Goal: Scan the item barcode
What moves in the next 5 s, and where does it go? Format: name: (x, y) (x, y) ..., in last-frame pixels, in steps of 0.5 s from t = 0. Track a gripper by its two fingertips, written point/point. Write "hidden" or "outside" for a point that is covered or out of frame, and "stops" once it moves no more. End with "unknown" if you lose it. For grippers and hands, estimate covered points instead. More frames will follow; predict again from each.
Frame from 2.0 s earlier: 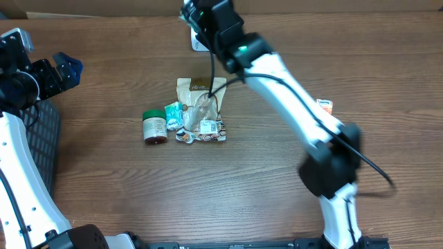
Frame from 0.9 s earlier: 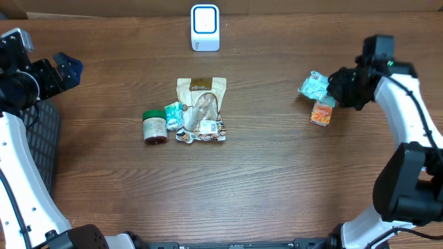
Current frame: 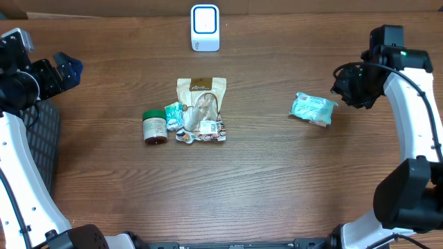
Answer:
beige and brown snack pouch: (201, 110) (201, 110) (201, 110) (200, 109) (199, 109) (207, 117) (214, 125) (212, 124) (226, 123) (235, 113) (238, 112)
small teal tissue pack: (174, 116) (174, 116) (174, 116) (170, 112) (166, 110) stops
robot's right gripper: (332, 91)/(342, 97) (272, 93)/(296, 100) (215, 112)/(238, 114) (214, 130)/(227, 133) (216, 133)/(216, 133) (245, 130)/(253, 130) (198, 121)/(210, 120) (185, 159)/(196, 157) (233, 147)/(247, 148) (251, 119)/(265, 119) (229, 89)/(242, 90)

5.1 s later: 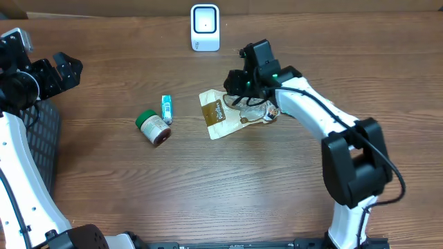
beige and brown snack pouch: (239, 112) (243, 127) (253, 133) stops
robot's left gripper: (41, 82)/(77, 67) (41, 82)/(77, 67) (41, 82)/(77, 67) (41, 82)/(77, 67) (43, 81)/(77, 64) (126, 69)/(127, 69) (224, 110)/(224, 110) (242, 142)/(242, 142) stops
robot's right gripper: (226, 85)/(240, 86) (205, 113)/(219, 112) (210, 154)/(223, 151) (270, 104)/(288, 108) (281, 111)/(303, 117) (282, 110)/(305, 116) (283, 125)/(287, 126) (280, 126)/(284, 127) (280, 126)/(283, 127) (276, 125)/(282, 126) (263, 124)/(279, 128)

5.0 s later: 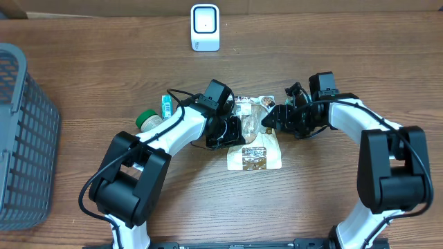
robot's left gripper: (240, 143)/(240, 143) (240, 143)/(240, 143) (236, 142)/(236, 142) (202, 107)/(202, 106) (119, 85)/(149, 75) (85, 94)/(122, 77) (82, 94)/(119, 76) stops
robot's right gripper: (263, 124)/(279, 128) (252, 132)/(258, 134) (254, 133)/(254, 133) (257, 125)/(257, 125) (254, 123)/(254, 123) (260, 130)/(260, 130) (265, 101)/(265, 101) (240, 32)/(240, 32) (225, 19)/(225, 19) (223, 26)/(223, 26) (228, 30)/(228, 30)

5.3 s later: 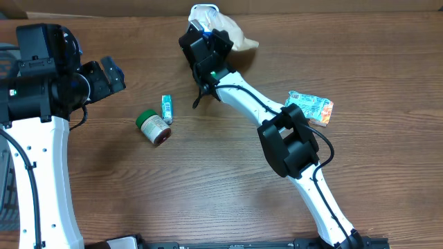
large teal wipes packet: (305, 106) (305, 106) (305, 106) (307, 107) hidden hidden (315, 109) stops
beige and brown snack pouch: (223, 29) (250, 59) (277, 88) (302, 112) (306, 117) (299, 122) (290, 126) stops
small teal tissue pack: (167, 109) (167, 109) (167, 109) (167, 109) (167, 109) (167, 109) (167, 109) (167, 109) (168, 108) (178, 111) hidden
small orange tissue pack: (321, 113) (322, 113) (322, 113) (325, 114) (330, 116) stops
robot's right gripper: (226, 36)/(226, 36) (233, 45)/(233, 45) (287, 81)/(287, 81) (309, 110)/(309, 110) (314, 116)/(337, 124) (291, 73)/(317, 81) (204, 82)/(225, 80) (160, 109)/(180, 106) (165, 119)/(176, 117) (183, 121)/(186, 120) (227, 109)/(231, 108)

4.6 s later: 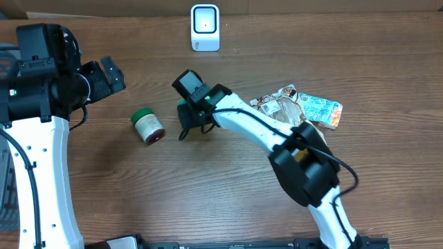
small teal tissue pack: (185, 110) hidden (218, 107) (218, 108) (217, 108) (217, 109) (199, 99) (203, 76) (199, 70) (208, 66) (214, 52)
robot's right gripper: (190, 118)/(194, 117) (230, 113)/(235, 111) (205, 138)/(223, 125) (216, 106)/(230, 104) (219, 116)/(229, 117) (220, 120)/(220, 120) (204, 109)/(205, 109) (212, 90)/(212, 90) (209, 77)/(209, 77) (209, 102)/(209, 103) outside

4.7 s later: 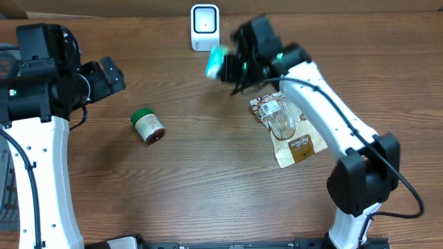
small teal tissue pack: (217, 62) (212, 45) (207, 27) (201, 16) (194, 31) (187, 46) (246, 79) (295, 107) (299, 112) stops
robot's right gripper: (222, 68)/(222, 68) outside (216, 12)/(216, 12) (214, 17)/(214, 17) (214, 29)/(214, 29) (205, 57)/(205, 57) (262, 114)/(262, 114) (297, 114)/(301, 115) (284, 105)/(303, 110) (222, 93)/(252, 92) (215, 99)/(244, 97)

